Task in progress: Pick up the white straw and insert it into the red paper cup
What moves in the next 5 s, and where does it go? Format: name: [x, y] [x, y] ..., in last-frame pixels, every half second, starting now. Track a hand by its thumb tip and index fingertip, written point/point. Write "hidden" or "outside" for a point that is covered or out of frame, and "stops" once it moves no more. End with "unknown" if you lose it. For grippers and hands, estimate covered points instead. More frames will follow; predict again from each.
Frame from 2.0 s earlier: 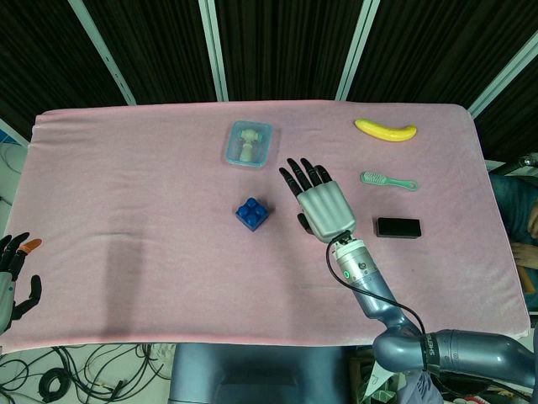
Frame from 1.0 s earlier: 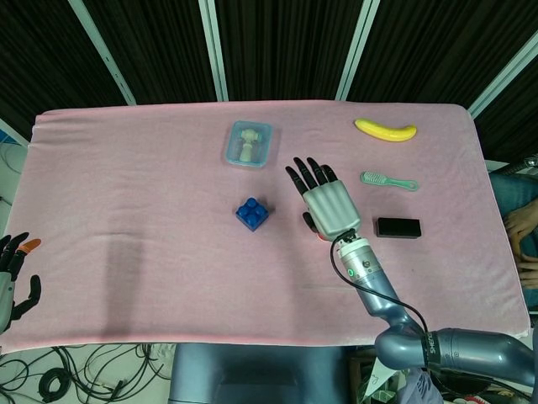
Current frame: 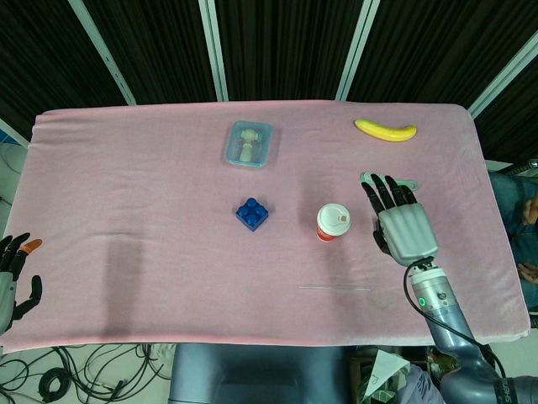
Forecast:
white straw: [335, 288] [335, 288] [335, 288] [335, 288] [335, 288] [334, 288] [336, 290] [350, 288] [385, 264] [386, 207] [375, 154]
right robot hand: [376, 231]/[362, 183] [382, 278]/[377, 242] [341, 298]/[339, 274] [332, 295]/[333, 279] [326, 293]/[327, 283] [322, 292]/[324, 286] [324, 292]/[326, 286] [338, 290]/[340, 283] [376, 265]/[379, 258] [378, 206]/[382, 199] [373, 157]/[380, 150]

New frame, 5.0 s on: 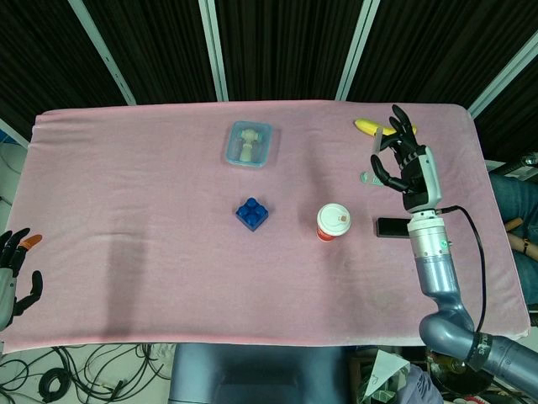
white straw: [375, 154] [372, 163] [368, 178] [359, 189] [353, 193] [351, 195] [352, 196] [352, 199] [351, 203] [348, 213] [346, 220]
right robot hand: [373, 157]/[380, 150] [372, 162]/[379, 157] [369, 175]/[375, 170] [361, 184]/[367, 178] [355, 187]/[362, 181] [352, 190]/[359, 184] [352, 190]/[359, 185] [353, 193]/[359, 187] [352, 197]/[358, 192] [350, 207]/[356, 202] [348, 217]/[354, 211]

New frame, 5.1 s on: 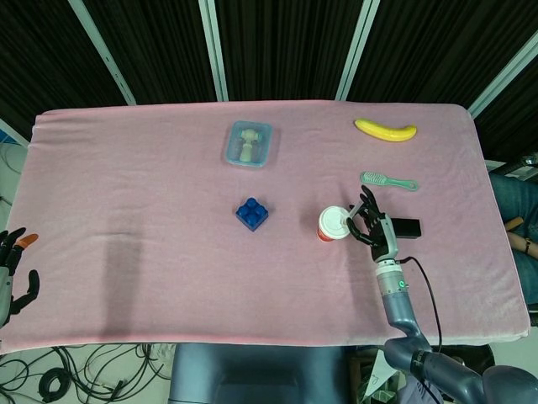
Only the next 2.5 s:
right robot hand: [348, 219]/[353, 213] [348, 223]/[351, 216] [351, 223]/[351, 211] [376, 217]/[381, 198] [410, 223]/[416, 189] [415, 241]/[414, 193]

